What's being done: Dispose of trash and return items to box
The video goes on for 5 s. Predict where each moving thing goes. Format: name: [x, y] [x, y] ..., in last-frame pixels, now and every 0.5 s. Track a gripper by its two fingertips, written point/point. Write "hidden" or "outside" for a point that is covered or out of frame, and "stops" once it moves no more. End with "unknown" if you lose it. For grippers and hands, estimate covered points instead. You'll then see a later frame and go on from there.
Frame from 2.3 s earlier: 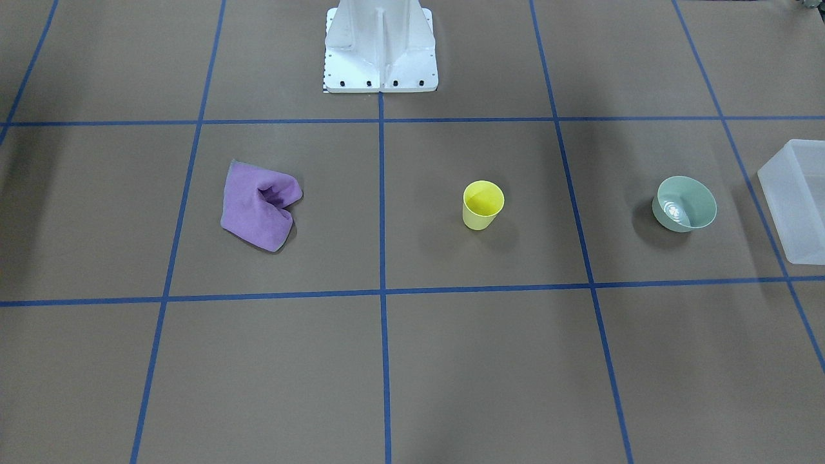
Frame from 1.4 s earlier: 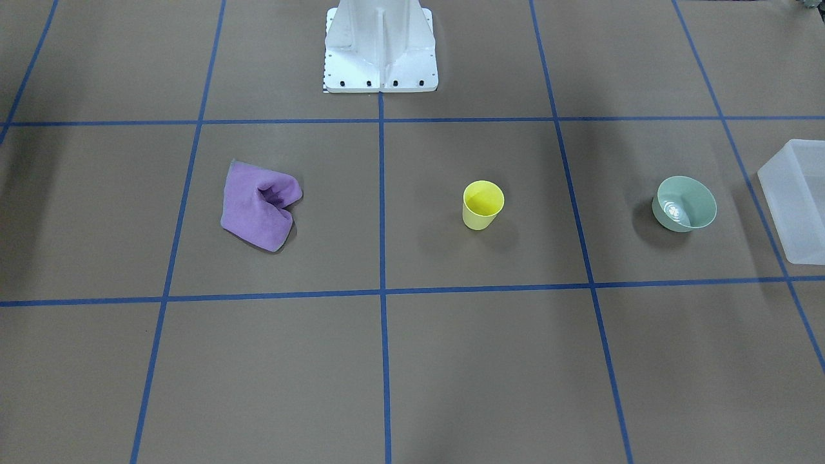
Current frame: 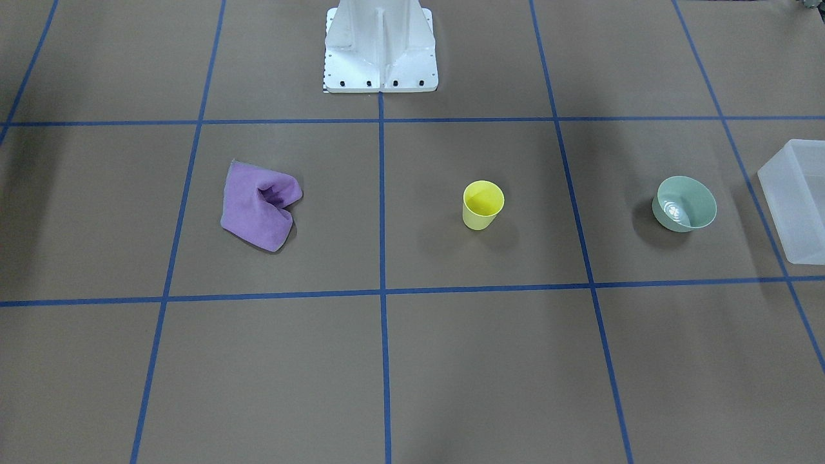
yellow cup: [482, 205] [482, 205] [482, 205] [482, 205] [482, 205] [482, 205] [482, 205] [498, 205] [531, 205] [590, 204] [647, 204]
robot's left gripper: outside outside outside/[790, 198] [660, 196]/[620, 202] [557, 187]/[517, 191] [523, 186]/[483, 190] [517, 193]/[482, 197] [497, 198]/[489, 198] [499, 190]/[498, 190] [606, 204]/[605, 204] [736, 207]/[735, 207]
robot's right gripper: outside outside outside outside outside outside outside outside outside outside [15, 167]/outside

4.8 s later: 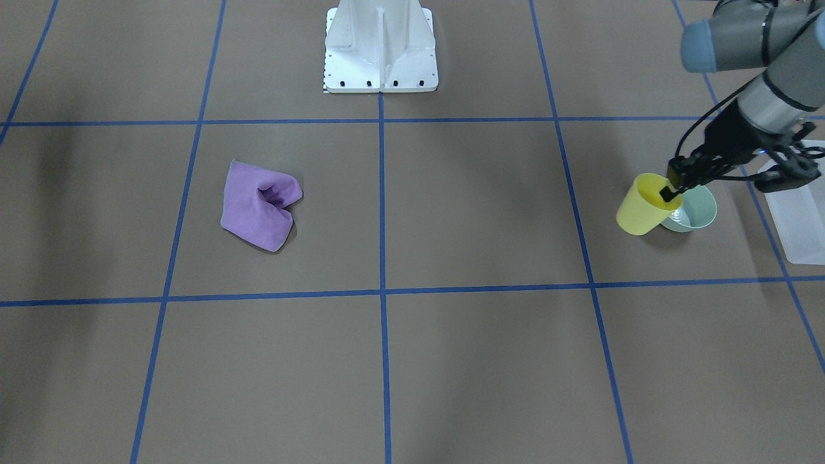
yellow cup: [647, 204] hidden hidden hidden [822, 209] stops
robot's left gripper: [670, 205]/[669, 205] [810, 208]/[809, 208] outside outside outside outside outside outside outside outside outside
robot's right gripper: outside [57, 173]/[0, 188] [140, 181]/[85, 192] [187, 180]/[134, 190] [215, 181]/[164, 190] [230, 180]/[180, 189] [241, 186]/[193, 193] [259, 187]/[212, 195] [271, 187]/[228, 195] [266, 192]/[255, 195] [251, 199]/[249, 199]

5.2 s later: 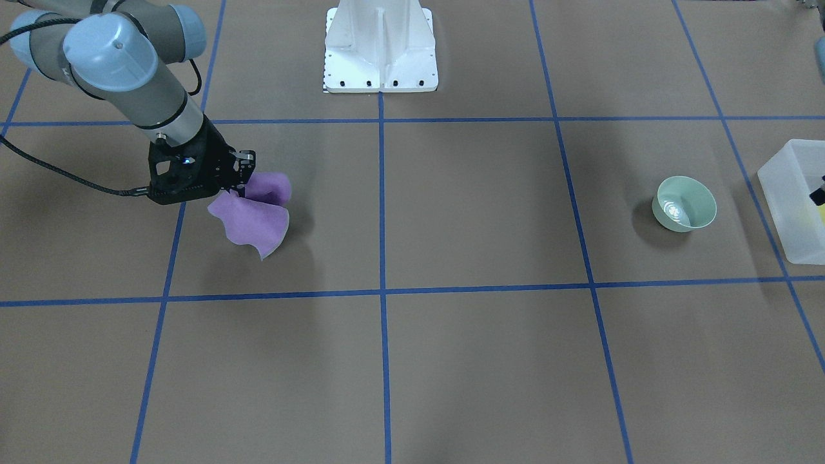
purple cloth: [253, 211] [219, 200] hidden hidden hidden hidden hidden hidden hidden hidden hidden
pale green bowl: [685, 204] [685, 204] [683, 204] [680, 204] [678, 204] [668, 201] [673, 195] [677, 191] hidden hidden hidden
robot's left gripper: outside/[811, 210] [771, 198]/[733, 202] [746, 204]/[708, 207] [725, 212]/[690, 214] [704, 217]/[692, 218] [684, 207]/[683, 207] [689, 193]/[688, 194] [719, 200]/[718, 200] [821, 203]/[820, 204] outside outside
robot's right gripper: [240, 195]/[238, 196] [175, 174]/[173, 175] [73, 173]/[71, 173] outside outside outside outside outside outside outside outside

